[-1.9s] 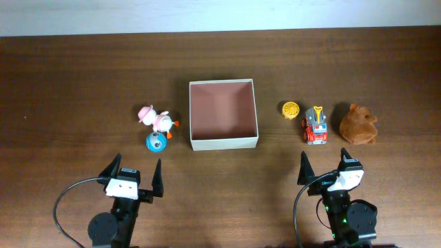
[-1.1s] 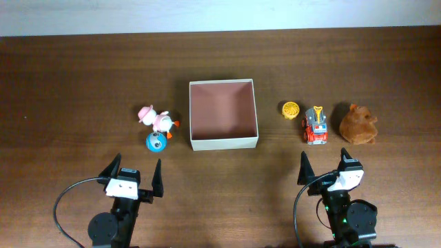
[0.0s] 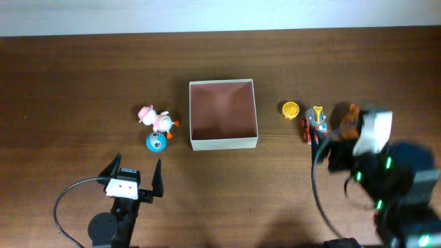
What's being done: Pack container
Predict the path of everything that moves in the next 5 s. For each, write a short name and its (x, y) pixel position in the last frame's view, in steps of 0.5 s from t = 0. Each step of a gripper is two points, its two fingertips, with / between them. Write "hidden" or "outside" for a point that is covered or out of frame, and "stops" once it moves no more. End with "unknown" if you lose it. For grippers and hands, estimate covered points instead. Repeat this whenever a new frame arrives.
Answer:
red and grey toy truck: (315, 125) (315, 125) (315, 125) (315, 125) (315, 125) (315, 125) (315, 125) (309, 120) (274, 101) (239, 81) (212, 96)
robot's right gripper: (311, 122)/(351, 116) (312, 97)/(351, 90) (309, 104)/(342, 101) (302, 117)/(329, 114) (303, 128)/(327, 128) (303, 129)/(324, 129) (305, 125)/(322, 125) (306, 126)/(321, 127) (300, 102)/(313, 103) (229, 85)/(238, 79) (198, 99)/(213, 94)

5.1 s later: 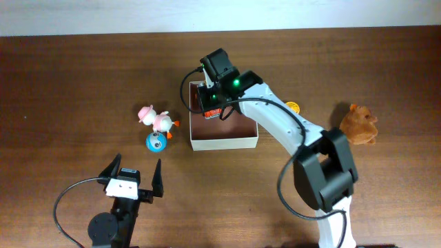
red and grey toy truck: (209, 99) (207, 96) (204, 98) (201, 103) (202, 104) (202, 104) (202, 104) (202, 104) (201, 104) stops
robot's right gripper: (199, 101)/(214, 97) (197, 96)/(212, 93) (194, 96)/(211, 94) (189, 101)/(208, 98) (197, 101)/(217, 97) (209, 97)/(221, 95) (219, 96)/(226, 95) (217, 100)/(223, 98) (207, 102)/(213, 101) (208, 102)/(215, 101) (229, 96)/(236, 95)

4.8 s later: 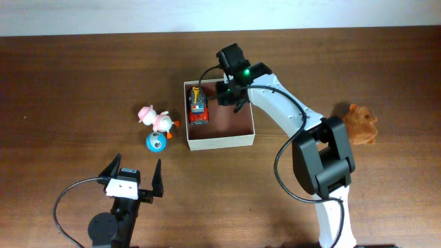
brown plush animal: (358, 125) (358, 125) (358, 125) (358, 125) hidden (358, 125) (357, 126) (356, 126) (354, 127) (354, 124) (327, 70)
robot's right gripper: (223, 98)/(230, 97) (235, 95)/(242, 95) (243, 96)/(249, 96) (239, 97)/(250, 97) (252, 63)/(276, 61) (343, 64)/(368, 71) (369, 107)/(392, 117) (360, 113)/(382, 121) (353, 130)/(360, 133) (354, 126)/(359, 128) (327, 76)/(332, 77)

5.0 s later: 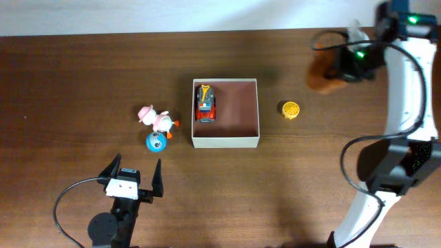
brown plush animal: (327, 70) (251, 77) (238, 93) (241, 96) (241, 102) (239, 113) (238, 120) (238, 120) (239, 120) (241, 118) (242, 114)
robot's right gripper: (327, 76)/(332, 77) (243, 78)/(248, 77) (236, 100)/(241, 100) (240, 101)/(245, 101) (239, 107)/(244, 106) (235, 110)/(247, 109) (231, 108)/(250, 106) (222, 110)/(236, 108) (226, 130)/(226, 130) (229, 134)/(229, 134) (232, 128)/(232, 128)

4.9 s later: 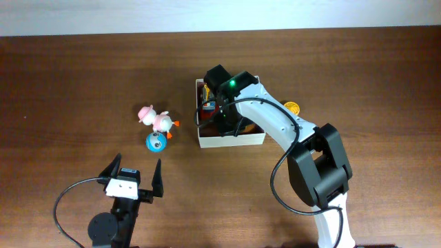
brown plush animal: (242, 115) (244, 112) (245, 108) (247, 105) (247, 105) (247, 105) (247, 105) (246, 105) (239, 109) stops
robot's right gripper: (232, 130)/(232, 130) (232, 118)/(232, 118) (237, 109)/(237, 109) (236, 109)/(236, 109) (228, 107)/(230, 106) (264, 89)/(268, 88) (283, 107)/(287, 106) (272, 115)/(276, 115) (262, 117)/(266, 117) (276, 105)/(290, 105) (280, 101)/(301, 102)

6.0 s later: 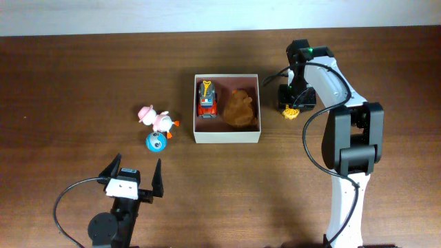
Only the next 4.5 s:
small yellow round toy: (291, 110) (291, 112) (293, 117) (291, 89) (248, 85) (231, 88) (227, 93) stops
robot's right gripper: (283, 110)/(298, 111) (284, 112)/(296, 112) (286, 116)/(298, 116) (283, 88)/(296, 88) (240, 85)/(252, 82) (218, 88)/(231, 83) (213, 91)/(231, 83) (213, 91)/(240, 80) (296, 48)/(330, 53) (325, 78)/(357, 87)

